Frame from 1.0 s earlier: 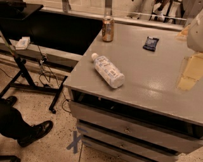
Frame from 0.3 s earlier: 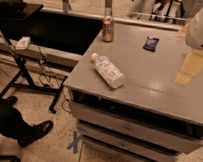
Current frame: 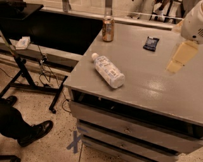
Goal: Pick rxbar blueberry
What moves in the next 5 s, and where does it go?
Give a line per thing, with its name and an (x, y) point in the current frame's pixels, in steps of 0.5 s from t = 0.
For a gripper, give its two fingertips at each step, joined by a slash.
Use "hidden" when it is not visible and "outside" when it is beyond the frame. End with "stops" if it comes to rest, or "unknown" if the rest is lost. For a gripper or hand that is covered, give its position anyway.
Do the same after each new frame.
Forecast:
dark blue rxbar blueberry bar: (151, 44) (151, 44) (151, 44) (151, 44) (151, 44) (151, 44) (151, 44) (151, 44) (151, 44) (148, 42) (147, 42)
robot gripper: (169, 72)/(167, 66) (157, 58)/(155, 53) (152, 53)/(151, 49) (152, 53)/(151, 49) (152, 53)/(152, 49) (148, 50)/(149, 46) (146, 49)/(148, 45) (144, 49)/(147, 45) (144, 48)/(146, 44) (145, 46)/(146, 44) (145, 46)/(145, 43)

